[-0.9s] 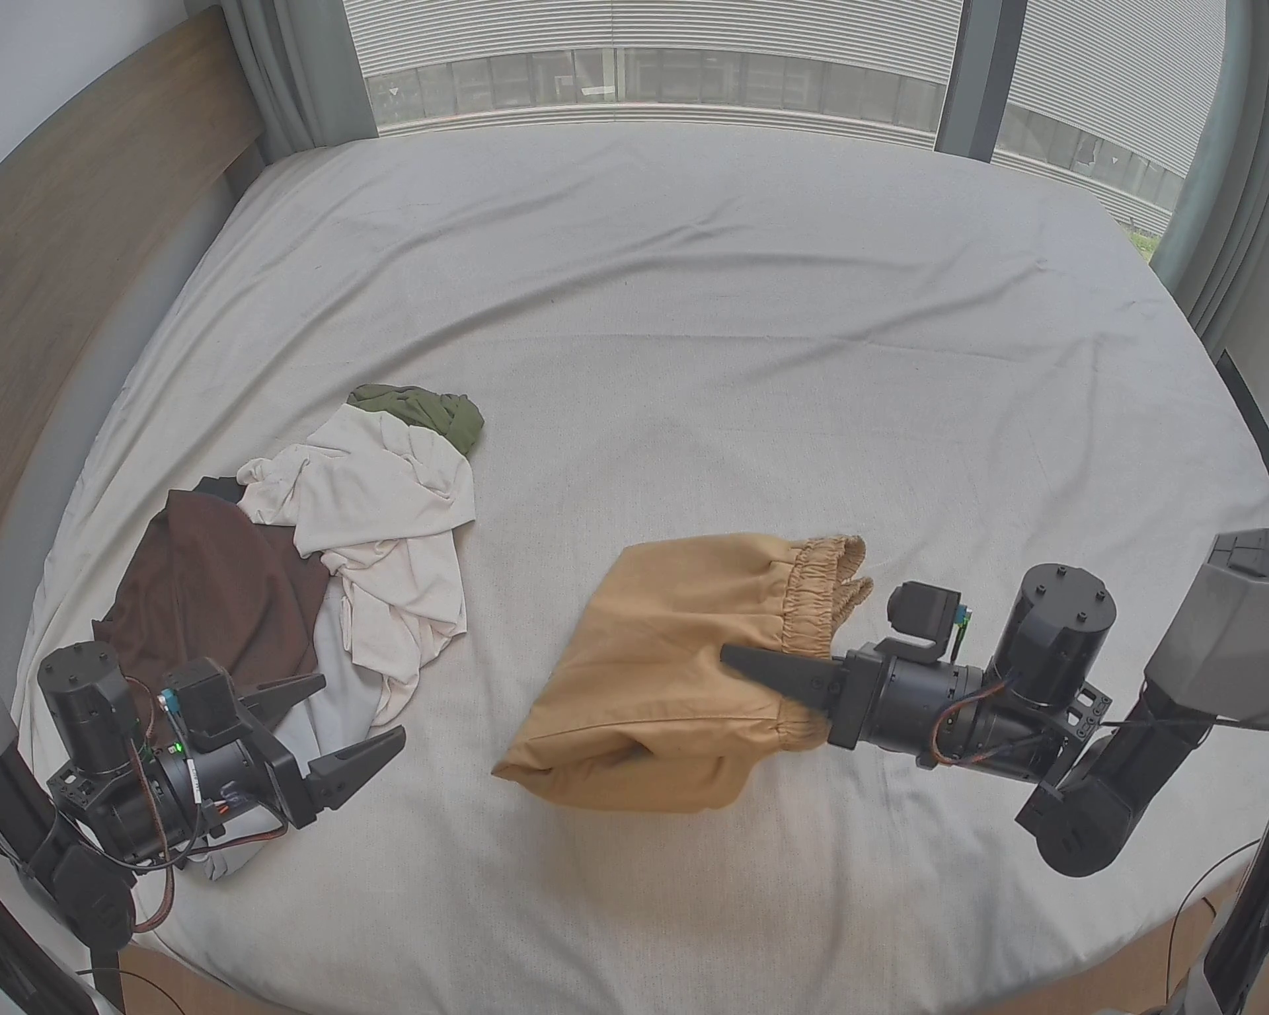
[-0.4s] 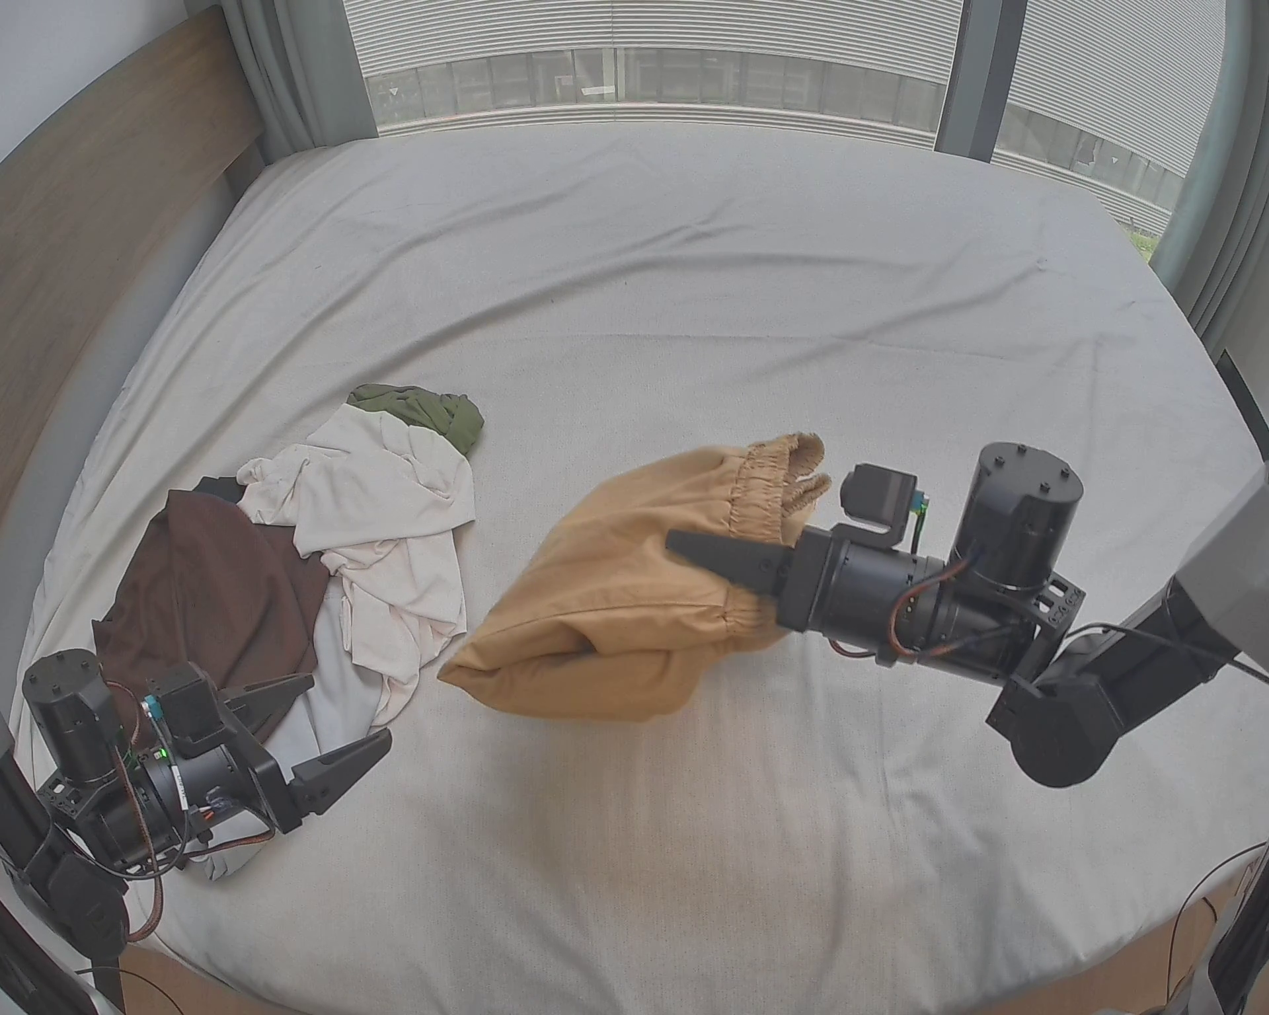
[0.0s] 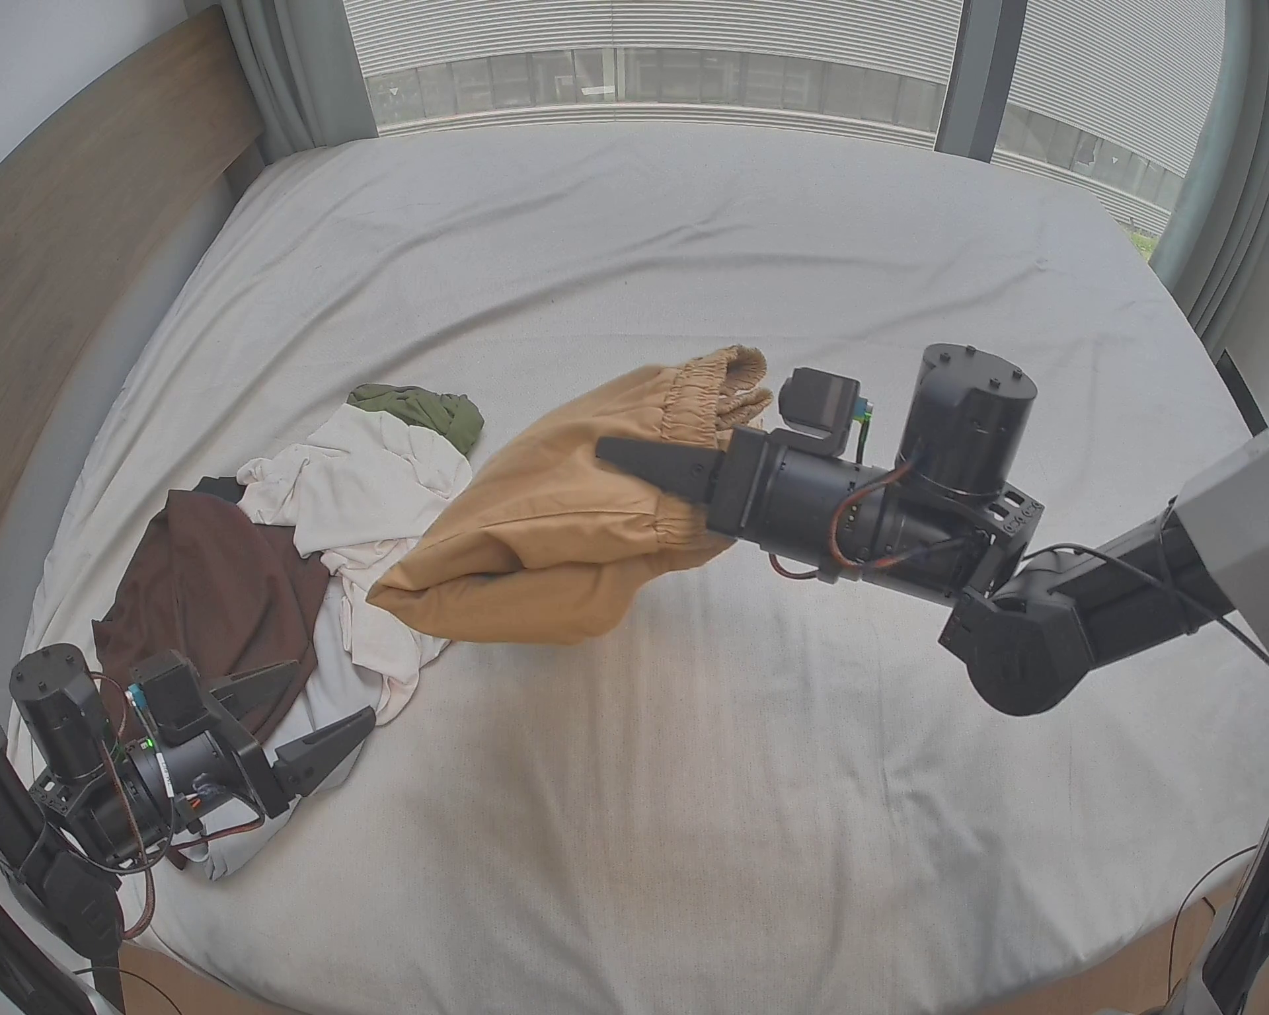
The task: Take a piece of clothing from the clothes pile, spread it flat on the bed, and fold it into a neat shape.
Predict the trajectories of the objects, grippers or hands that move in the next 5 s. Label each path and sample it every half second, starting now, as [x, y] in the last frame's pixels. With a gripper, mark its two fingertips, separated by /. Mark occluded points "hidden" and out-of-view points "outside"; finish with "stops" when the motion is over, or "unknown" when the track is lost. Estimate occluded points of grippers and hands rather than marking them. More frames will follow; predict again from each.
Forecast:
tan shorts: [575, 507] [496, 452] [436, 531] [436, 583] [534, 398] [613, 342] [643, 470] [655, 517] [665, 529] [673, 533] [678, 535]
robot's left gripper: [294, 663]/[366, 709] [251, 621]/[311, 640] [201, 586]/[254, 588] [196, 592]/[247, 594] [264, 629]/[322, 644] [299, 647]/[364, 667] [298, 645]/[363, 666] [302, 647]/[368, 669] [311, 650]/[378, 675] [315, 651]/[381, 677] [344, 666]/[413, 705]
robot's right gripper: [591, 429]/[604, 434] [497, 367]/[511, 373] [429, 507]/[444, 510] [462, 590]/[477, 592] [540, 305]/[557, 312] [654, 237]/[668, 245] [675, 463]/[689, 468] [695, 591]/[710, 595] [684, 611]/[756, 632] [745, 633]/[830, 645] [833, 633]/[932, 637]

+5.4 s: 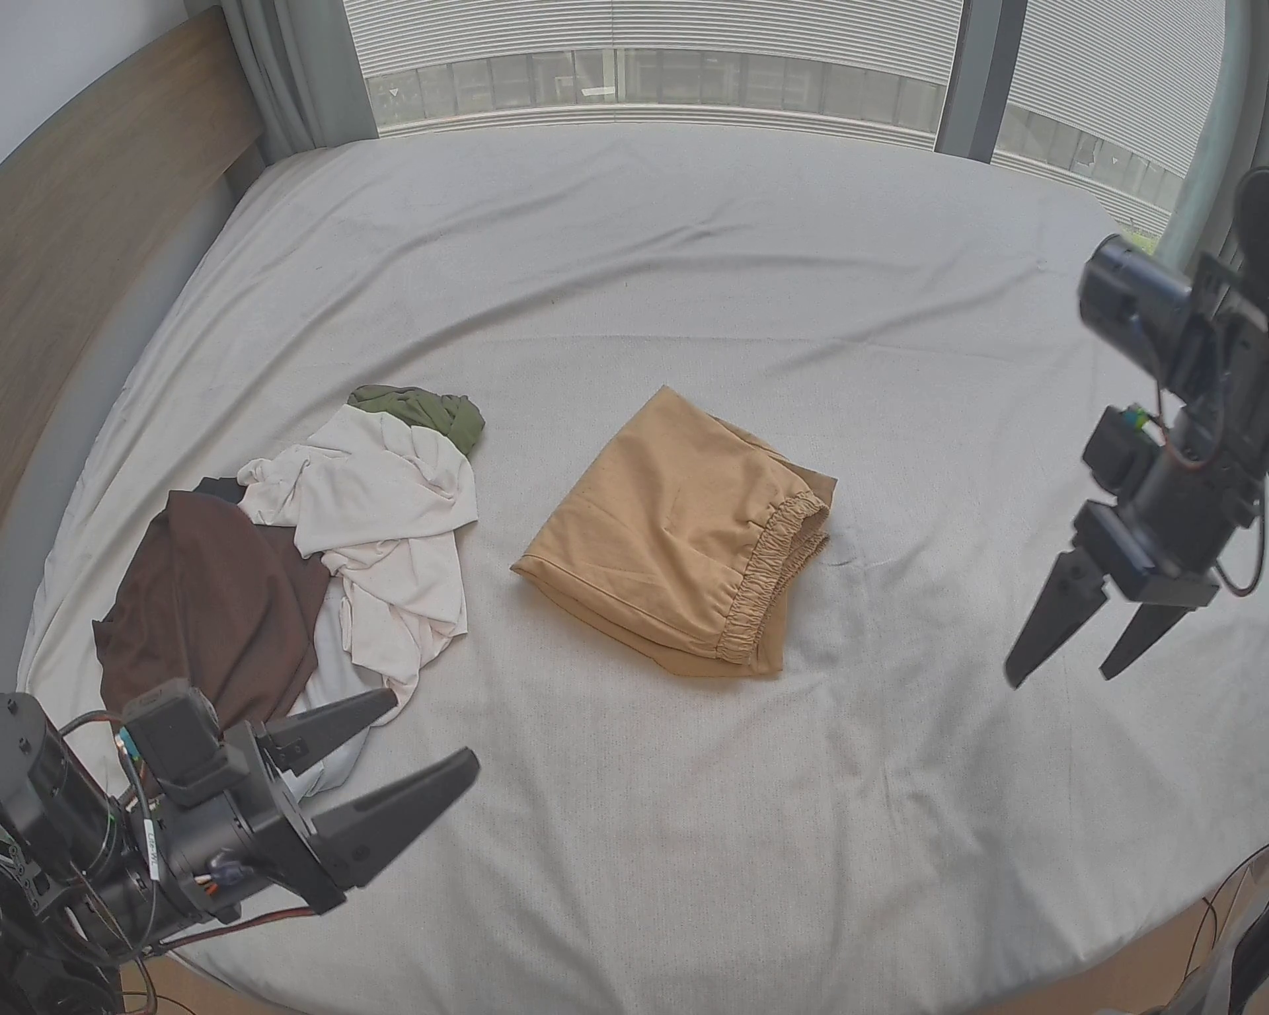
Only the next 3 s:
robot's left gripper: [398, 700]/[476, 770] [437, 734]/[528, 831] [420, 726]/[517, 809] [379, 713]/[481, 765] [307, 655]/[406, 662] [123, 627]/[194, 608] [77, 811]/[157, 840]
robot's right gripper: [1027, 662]/[1116, 654] outside outside [1212, 643]/[1233, 624] [1156, 843]/[1198, 800] [1191, 846]/[1242, 798] [1191, 851]/[1253, 802]

